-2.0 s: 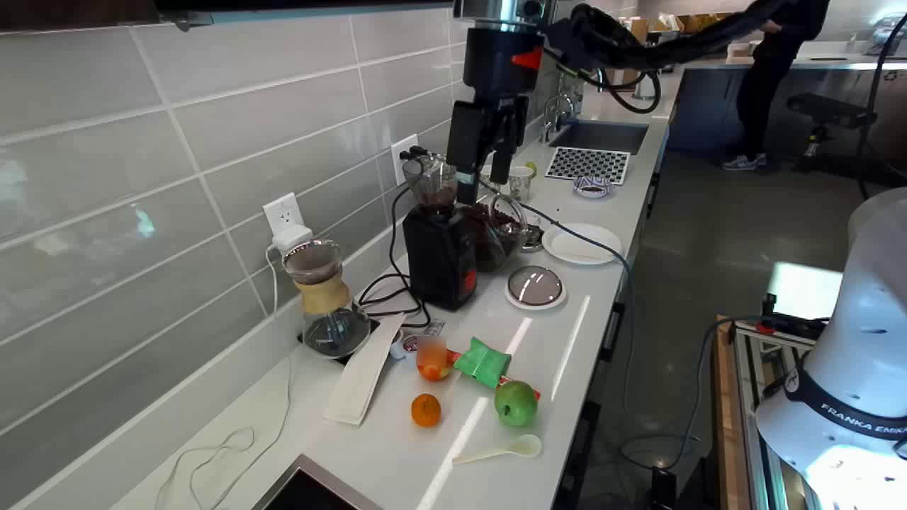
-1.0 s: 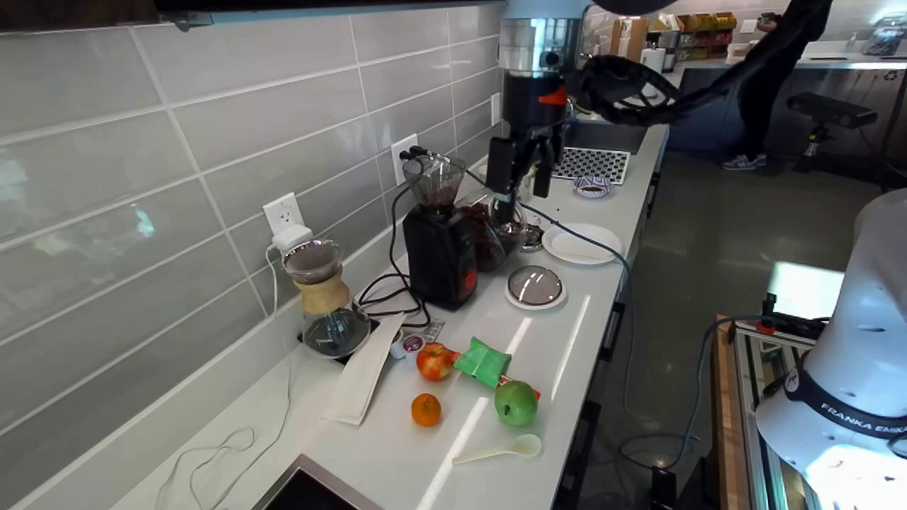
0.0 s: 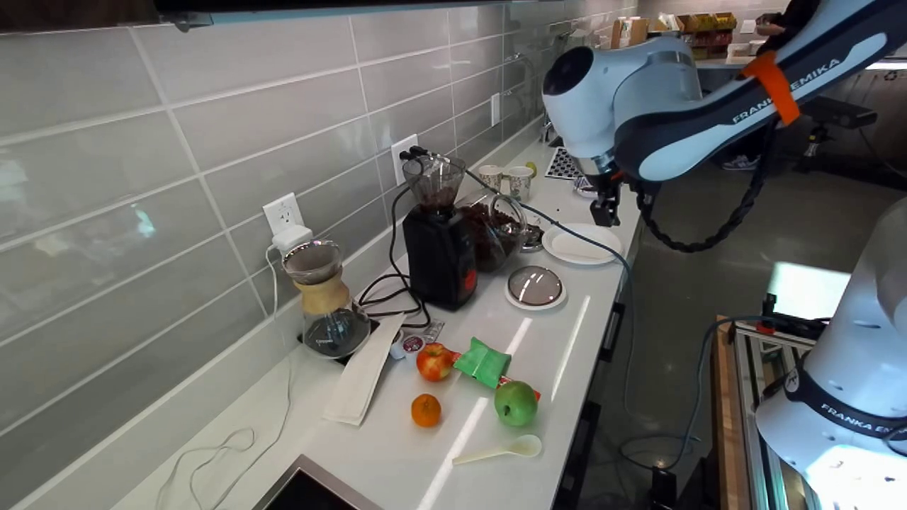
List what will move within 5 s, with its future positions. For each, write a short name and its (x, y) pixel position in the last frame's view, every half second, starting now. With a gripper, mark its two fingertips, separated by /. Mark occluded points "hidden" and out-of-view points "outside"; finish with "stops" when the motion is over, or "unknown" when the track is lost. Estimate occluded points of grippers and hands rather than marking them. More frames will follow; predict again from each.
gripper: (627, 182)/(614, 220) (622, 180)/(609, 219) (611, 176)/(600, 214) (585, 174)/(580, 211) (561, 191)/(553, 225) (545, 206)/(535, 239) (541, 214)/(530, 246) (540, 221)/(532, 254) (531, 214)/(524, 248) (532, 220)/(529, 241) (531, 230)/(531, 231)

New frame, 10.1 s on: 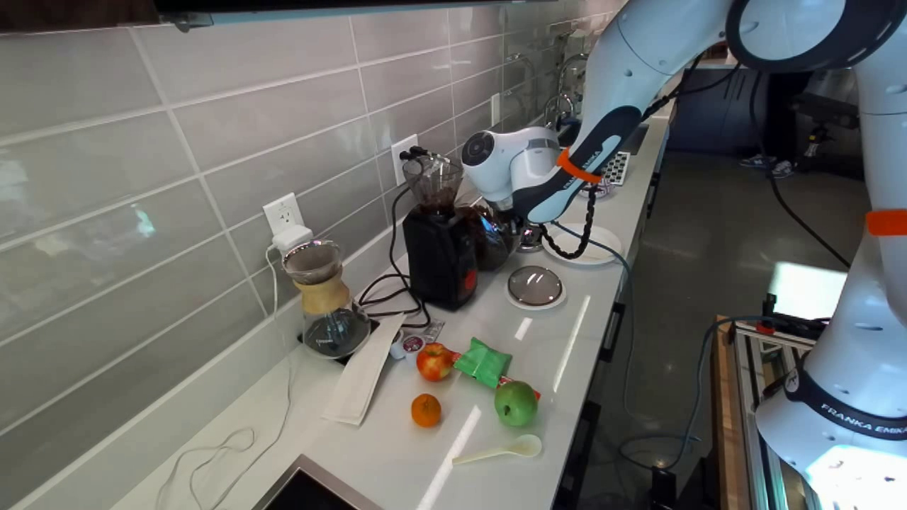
gripper: (523, 223)/(523, 224) (524, 223)/(524, 224) (525, 225)/(525, 226) (523, 223)/(523, 224) (525, 223)/(525, 224) (525, 223)/(525, 225) (528, 229)/(528, 231) (534, 227)/(534, 228) (550, 222)/(550, 223) (572, 222)/(572, 224) (571, 209)/(571, 211)

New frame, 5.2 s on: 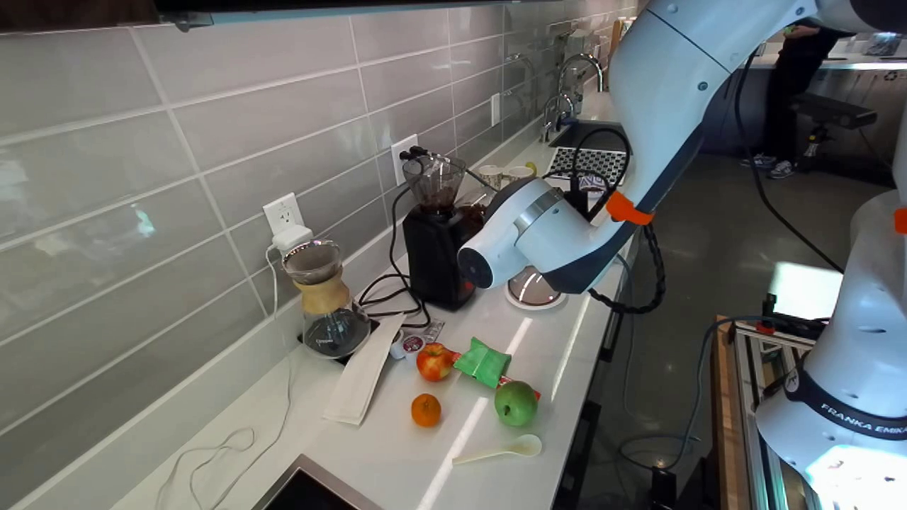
gripper: (569, 205)/(569, 207) (563, 205)/(563, 207) (517, 191)/(518, 193) (504, 182)/(505, 184) (503, 181)/(503, 183) (492, 189)/(492, 191) (471, 192)/(471, 194) (460, 182)/(460, 184) (450, 163)/(450, 165) (448, 144)/(448, 146) (455, 137)/(454, 139)

